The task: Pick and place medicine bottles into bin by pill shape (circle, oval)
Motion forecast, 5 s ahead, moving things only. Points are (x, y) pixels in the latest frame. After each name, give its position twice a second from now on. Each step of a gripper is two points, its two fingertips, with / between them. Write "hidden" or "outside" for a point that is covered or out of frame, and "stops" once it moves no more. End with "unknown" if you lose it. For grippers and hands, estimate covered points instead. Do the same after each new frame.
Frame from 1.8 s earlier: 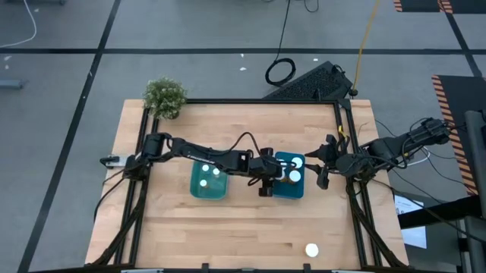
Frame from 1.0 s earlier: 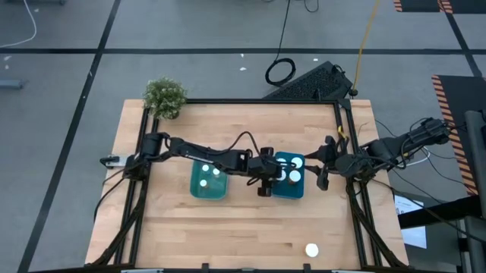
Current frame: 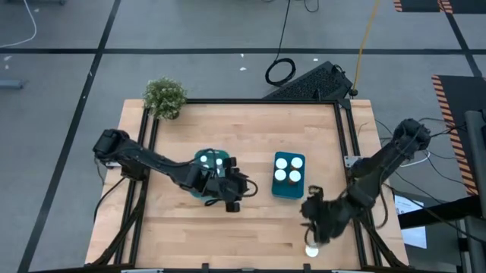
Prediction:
white-capped medicine bottle: (311, 249) (311, 249) (311, 249) hidden hidden hidden hidden (291, 187) stops
robot's right gripper: (301, 224)/(300, 212) (317, 250)/(316, 237) (315, 259)/(311, 241) (313, 261)/(309, 243) (312, 255)/(310, 243) (300, 242)/(299, 230) (294, 215)/(294, 203) (293, 192)/(294, 181) (294, 190)/(295, 179) (291, 194)/(293, 183) (290, 194)/(291, 184)

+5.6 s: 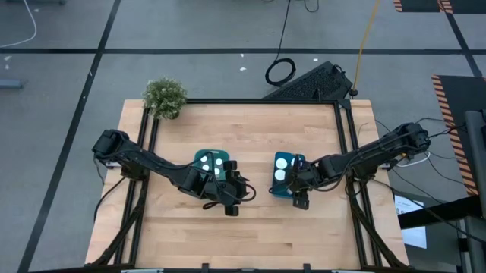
robot's left gripper: (249, 180)/(249, 192) (249, 178)/(249, 189) (236, 155)/(237, 166) (218, 142)/(222, 153) (210, 151)/(211, 153) (209, 162)/(209, 162) (206, 164)/(206, 164) (204, 165)/(204, 165) (200, 168)/(200, 168) (197, 166)/(197, 166) (196, 165)/(196, 165)
robot's right gripper: (291, 195)/(293, 184) (288, 191)/(290, 177) (289, 169)/(289, 157) (293, 160)/(293, 157) (296, 164)/(296, 164) (299, 165)/(299, 165) (301, 167)/(301, 167) (301, 170)/(301, 170) (303, 169)/(303, 169) (306, 169)/(306, 169) (304, 161)/(304, 161)

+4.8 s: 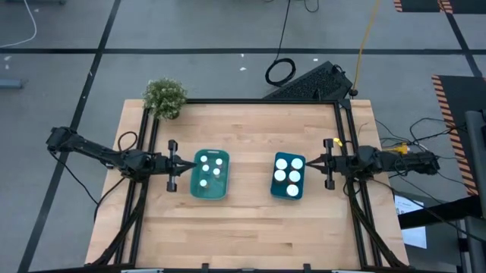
robot's left gripper: (196, 165)/(196, 166) (196, 165)/(196, 165) (195, 165)/(195, 166) (189, 165)/(189, 165) (190, 162)/(190, 162) (191, 157)/(191, 158) stops

